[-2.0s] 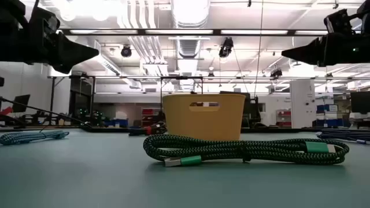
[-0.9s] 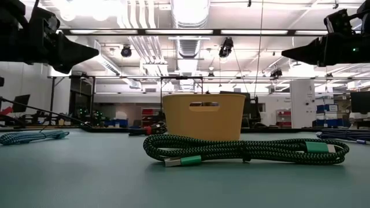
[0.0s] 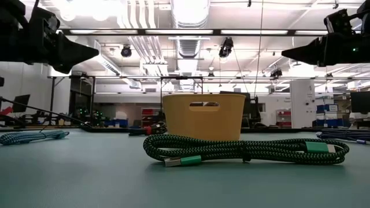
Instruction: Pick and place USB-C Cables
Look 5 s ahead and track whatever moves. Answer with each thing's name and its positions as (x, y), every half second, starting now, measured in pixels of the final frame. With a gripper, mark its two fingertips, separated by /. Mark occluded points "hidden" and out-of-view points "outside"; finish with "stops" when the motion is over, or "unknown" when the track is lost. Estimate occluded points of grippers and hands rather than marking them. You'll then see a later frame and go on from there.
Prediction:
robot's left gripper: (95, 56)/(95, 55) (95, 56)/(95, 55) (95, 56)/(95, 55) (95, 56)/(95, 55) (96, 48)/(95, 47) (90, 20)/(90, 20) (86, 5)/(86, 4) outside outside stops
robot's right gripper: (279, 62)/(279, 62) (279, 62)/(279, 62) (279, 62)/(279, 62) (279, 62)/(279, 62) (279, 61)/(279, 62) (279, 59)/(279, 60) (286, 33)/(285, 34) (276, 35)/(275, 36) (264, 39)/(264, 40) (246, 36)/(246, 37) (219, 42)/(220, 43)

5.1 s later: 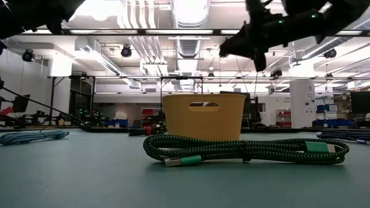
purple braided USB cable: (345, 136) (345, 136) (345, 136) (345, 136) (345, 136) (345, 136) (345, 136) (344, 136) (342, 136) (340, 136) (338, 136)
robot's right gripper: (214, 45)/(215, 47) (199, 64)/(200, 65) (198, 63)/(199, 64) (196, 50)/(196, 51) (218, 63)/(219, 64) (276, 105)/(277, 105) (309, 129)/(311, 129) (309, 132)/(319, 131) (310, 148)/(325, 146) (309, 149)/(318, 148) (310, 150)/(310, 150)

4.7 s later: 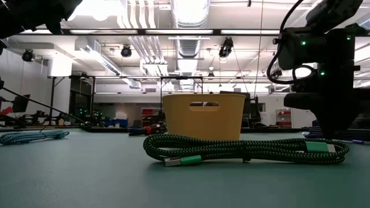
purple braided USB cable: (339, 136) (337, 136) (324, 123) (291, 94) (262, 67) (231, 54) (206, 51) (201, 56) (198, 67) (196, 76) (197, 82)
robot's right gripper: (308, 150)/(313, 150) (309, 150)/(310, 150) (288, 128)/(288, 128) (263, 97)/(264, 98) (242, 59)/(243, 59) (223, 59)/(223, 59) (198, 56)/(198, 56) (195, 61)/(195, 61) (188, 70)/(188, 70) (188, 82)/(188, 82) (189, 87)/(189, 87)

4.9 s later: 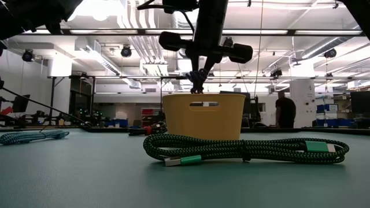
purple braided USB cable: (197, 81) (199, 84) (202, 89) (206, 96) (208, 102) (209, 106) hidden hidden hidden hidden hidden
robot's right gripper: (189, 87)/(189, 87) (190, 90)/(190, 90) (191, 92)/(191, 92) (195, 98)/(195, 98) (198, 102)/(198, 102) (198, 108)/(198, 108) (201, 118)/(201, 118) (197, 126)/(197, 126) (198, 127)/(198, 127) (196, 127)/(199, 127) (193, 126)/(202, 128)

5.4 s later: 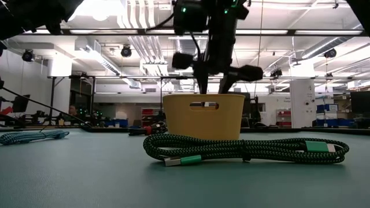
robot's left gripper: outside outside outside (94, 5)/(94, 4) (107, 7)/(107, 6) (127, 4)/(127, 3) (152, 10)/(152, 9) (173, 27)/(174, 26) (164, 48)/(165, 48) (130, 77)/(131, 77) (96, 101)/(96, 100)
robot's right gripper: (193, 104)/(202, 107) (194, 87)/(200, 89) (201, 52)/(203, 52) (210, 40)/(211, 40) (219, 23)/(219, 24) (242, 14)/(241, 15) (263, 8)/(262, 9) (280, 8)/(279, 9) (289, 9)/(288, 10) (285, 15)/(284, 15) (285, 14)/(284, 15)

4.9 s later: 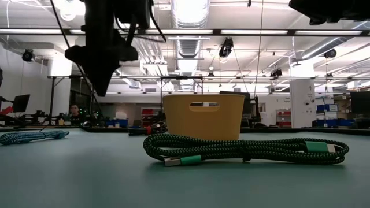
light blue braided USB cable: (33, 137) (33, 137) (33, 137) (33, 137) (33, 137) (34, 137) (32, 137) (34, 135) (46, 128) (90, 97) (133, 66)
robot's left gripper: (102, 97)/(103, 98) (78, 99)/(78, 99) (48, 109)/(59, 114) (45, 118)/(58, 124) (43, 126)/(58, 132) (41, 134)/(57, 139) (47, 138)/(60, 141) (53, 140)/(56, 140) (71, 128)/(72, 129) (110, 95)/(111, 95) (149, 63)/(150, 62)

